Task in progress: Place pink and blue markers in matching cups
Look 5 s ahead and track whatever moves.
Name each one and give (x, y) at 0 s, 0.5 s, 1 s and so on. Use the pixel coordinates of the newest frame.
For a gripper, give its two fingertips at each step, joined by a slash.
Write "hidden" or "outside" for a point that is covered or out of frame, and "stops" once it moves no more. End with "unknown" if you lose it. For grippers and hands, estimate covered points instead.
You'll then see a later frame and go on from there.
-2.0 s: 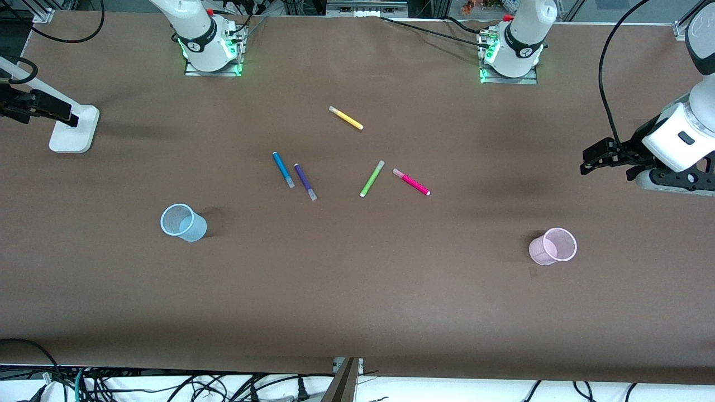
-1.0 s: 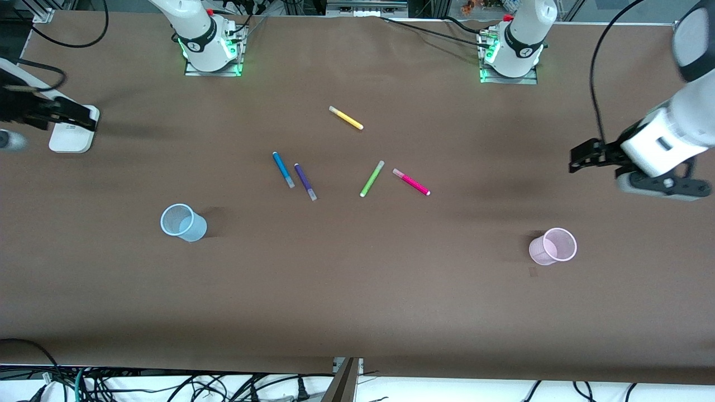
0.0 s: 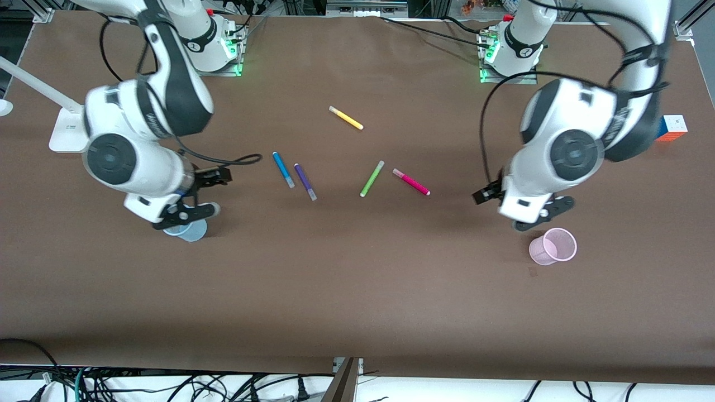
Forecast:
pink marker: (411, 182) (411, 182) (411, 182) hidden (411, 182) hidden hidden hidden (562, 217) (561, 223) (556, 235)
robot's left gripper: (480, 195)/(513, 179) (416, 196)/(439, 173) (397, 194)/(414, 170) (390, 188)/(402, 164) (391, 183)/(399, 166) (395, 179)/(397, 174) (422, 183)/(425, 178) (477, 192)/(481, 187) (539, 200)/(542, 195) (549, 215)/(551, 210) (553, 220)/(555, 215)
robot's right gripper: (188, 191)/(223, 182) (230, 199)/(262, 190) (256, 194)/(285, 186) (263, 190)/(291, 182) (267, 187)/(294, 179) (267, 188)/(294, 180) (269, 187)/(292, 180) (270, 187)/(292, 180) (276, 185)/(293, 180) (283, 184)/(288, 183) (255, 197)/(260, 195)

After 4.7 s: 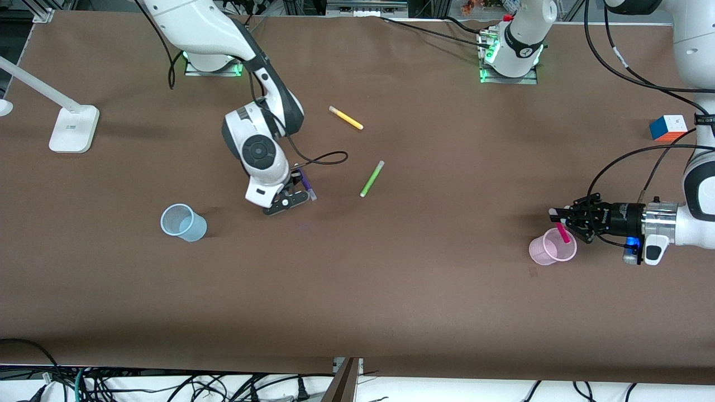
pink marker: (560, 227) (553, 239) stops
blue marker: hidden hidden hidden (180, 204) (178, 212) (177, 215) (179, 220) stops
robot's left gripper: (551, 217)/(553, 212) (553, 224)/(556, 212) (551, 225)/(563, 202) (536, 204)/(565, 193) (572, 180)/(613, 184) (590, 165)/(636, 174) (605, 148)/(652, 156) (601, 146)/(647, 155) stops
robot's right gripper: (280, 191)/(285, 189) (239, 197)/(244, 193) (204, 206)/(207, 201) (187, 210)/(189, 204) (186, 215)/(188, 209) (186, 215)/(187, 209) (181, 222)/(184, 207) (161, 239)/(174, 206) (138, 226)/(160, 201) (139, 201)/(171, 190) (127, 161)/(166, 159)

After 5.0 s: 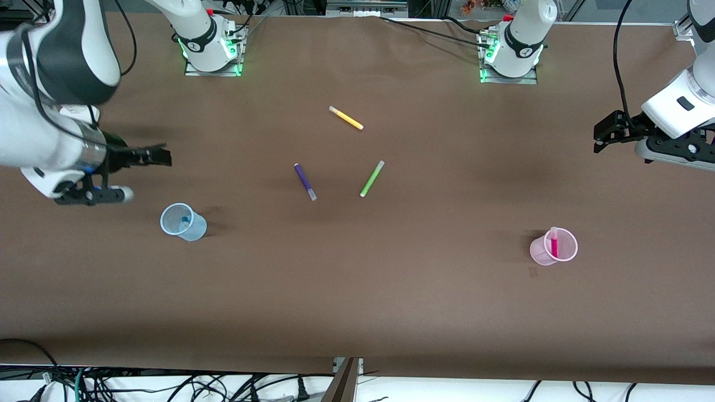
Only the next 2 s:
robot's right gripper: (129, 163)/(167, 162) (68, 131)/(111, 134) (51, 114)/(96, 118) (47, 114)/(93, 118) (43, 114)/(88, 119)

